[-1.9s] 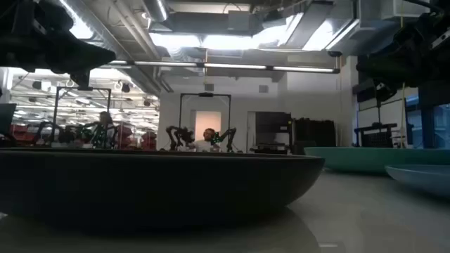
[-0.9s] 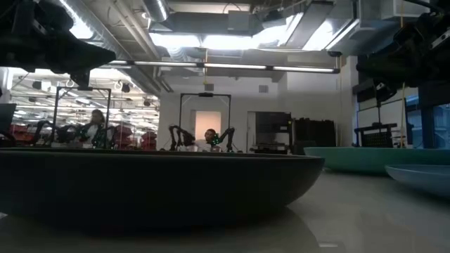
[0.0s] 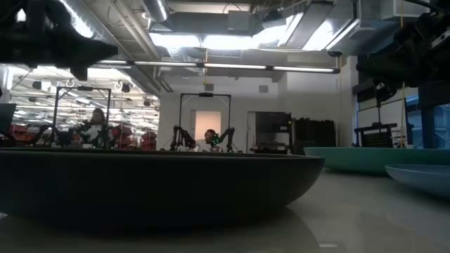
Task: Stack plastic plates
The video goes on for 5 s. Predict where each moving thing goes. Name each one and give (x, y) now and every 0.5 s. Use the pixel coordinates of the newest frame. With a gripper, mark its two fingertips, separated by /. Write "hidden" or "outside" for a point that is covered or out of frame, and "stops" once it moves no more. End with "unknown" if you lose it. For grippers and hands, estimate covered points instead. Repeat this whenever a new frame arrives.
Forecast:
teal plastic plate: (380, 160) (380, 160) (380, 160) (380, 160) (380, 160) (381, 160) (345, 152) (372, 110) (416, 88) (426, 123) (425, 153)
robot's left gripper: (117, 48)/(117, 48) (111, 9)/(111, 9) (115, 3)/(115, 2) outside outside outside outside outside outside outside outside
robot's right gripper: (361, 62)/(360, 63) (355, 50)/(355, 50) (328, 81)/(328, 81) (327, 106)/(326, 107) (343, 131)/(338, 138) (335, 153)/(334, 153) (337, 147)/(337, 147) (409, 57)/(409, 58) outside outside outside

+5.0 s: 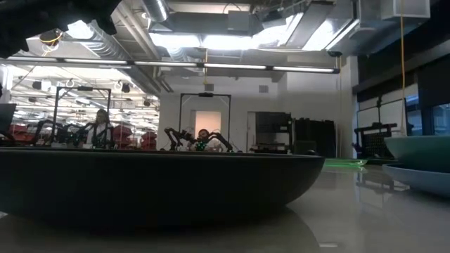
teal plastic plate: (425, 153) (407, 155) (389, 157) stops
light blue plastic plate: (423, 179) (406, 179) (389, 179) stops
black plastic plate: (153, 188) (153, 188) (153, 188) (153, 188) (153, 188) (155, 186) (157, 184) (218, 200) (243, 159) (345, 50) (378, 109)
robot's left gripper: outside outside outside (171, 12)/(171, 12) (171, 15)/(171, 14) (172, 18)/(172, 18) stops
robot's right gripper: outside outside (423, 180)/(408, 172) (333, 64)/(327, 71) (242, 119)/(247, 124) (239, 142)/(244, 146) (237, 161)/(242, 165) (235, 164)/(235, 164) (239, 99)/(239, 99) (311, 45)/(311, 45) (378, 83)/(378, 83)

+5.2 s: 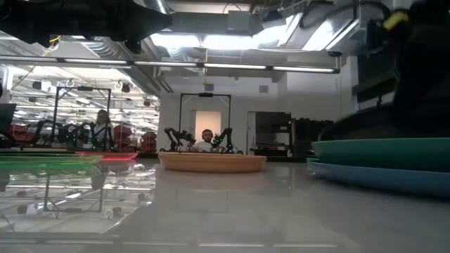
orange plastic plate: (212, 162) (212, 162) (212, 162) (212, 162) (212, 162) (222, 148) (242, 122) (257, 107) (287, 101) (337, 109) (388, 117)
robot's left gripper: (172, 21)/(172, 21) (187, 47)/(185, 42) (209, 102)/(207, 101) (205, 152)/(201, 154) (200, 166)/(195, 170) (213, 143)/(212, 143) (229, 107)/(229, 108) (230, 105)/(229, 106) (215, 71)/(210, 72) (204, 65)/(199, 65) (207, 63)/(202, 63)
robot's right gripper: (393, 112)/(393, 112) (399, 128)/(398, 126) (349, 80)/(343, 85) (311, 89)/(304, 91) (305, 99)/(299, 98) (281, 91)/(272, 88) (278, 113)/(267, 106) (273, 110)/(272, 109) (302, 75)/(302, 75) outside/(449, 50) outside

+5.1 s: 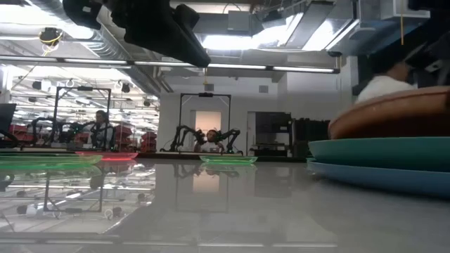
translucent green plate: (337, 162) (337, 162) (337, 162) (337, 162) (337, 162) (337, 162) (332, 151) (348, 129) (391, 110) (400, 119) hidden
robot's left gripper: (207, 63)/(202, 63) (219, 73)/(216, 72) (224, 70)/(220, 66) (205, 62)/(202, 59) (207, 76)/(205, 74) (207, 76)/(205, 76) (207, 75)/(205, 75) (205, 71)/(202, 69) (205, 69)/(202, 65) stops
robot's right gripper: outside/(441, 103) (383, 54)/(366, 64) (327, 96)/(330, 94) (319, 126)/(325, 124) (321, 155)/(327, 153) (323, 160)/(325, 159) (322, 142)/(322, 142) (347, 106)/(347, 106) (435, 71)/(435, 71) outside (441, 74)/(422, 86)

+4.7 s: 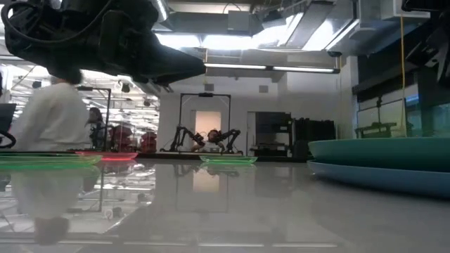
translucent green plate: (229, 160) (229, 160) (229, 160) (229, 160) (229, 160) (236, 155) (250, 143) (267, 129) (286, 116) (311, 105) (360, 109)
robot's left gripper: (204, 69)/(201, 65) (208, 79)/(207, 77) (208, 122)/(209, 124) (203, 145)/(202, 149) (216, 158)/(214, 162) (216, 163)/(216, 163) (237, 134)/(237, 134) (262, 112)/(262, 112) (269, 98)/(269, 98) (275, 88)/(274, 89) (251, 76)/(242, 79)
robot's right gripper: outside (401, 77)/(386, 86) (350, 73)/(341, 78) (340, 85)/(333, 86) (331, 80)/(327, 80) (327, 78)/(325, 77) (326, 82)/(322, 80) (316, 89)/(309, 88) (326, 89)/(321, 90) (335, 86)/(335, 86) (408, 59)/(408, 59)

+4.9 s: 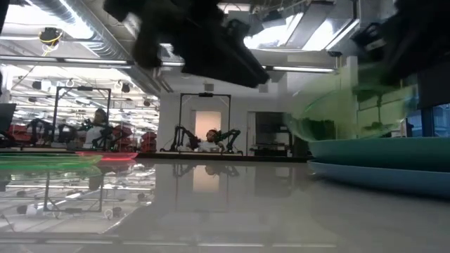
translucent green plate: (351, 105) (399, 121) hidden hidden hidden hidden hidden hidden hidden hidden hidden
translucent green plate: (48, 161) (48, 161) (48, 161) (48, 159) (48, 157) (64, 159) (112, 143) (160, 128) (189, 120) (200, 117) (220, 103)
robot's left gripper: (264, 80)/(256, 84) (205, 85)/(193, 86) (171, 112)/(157, 114) (114, 110)/(107, 108) (67, 155)/(60, 156) (56, 167)/(53, 167) (95, 131)/(95, 131) (137, 91)/(137, 91) (156, 101)/(156, 101) (164, 91)/(164, 91) (167, 90)/(165, 90)
robot's right gripper: (387, 75)/(387, 75) outside outside/(420, 91) (379, 59)/(360, 66) (377, 60)/(359, 66) (376, 61)/(359, 67) (375, 61)/(358, 66) (353, 65)/(342, 67) (280, 62)/(270, 63) (240, 85)/(233, 82) (237, 85)/(236, 85)

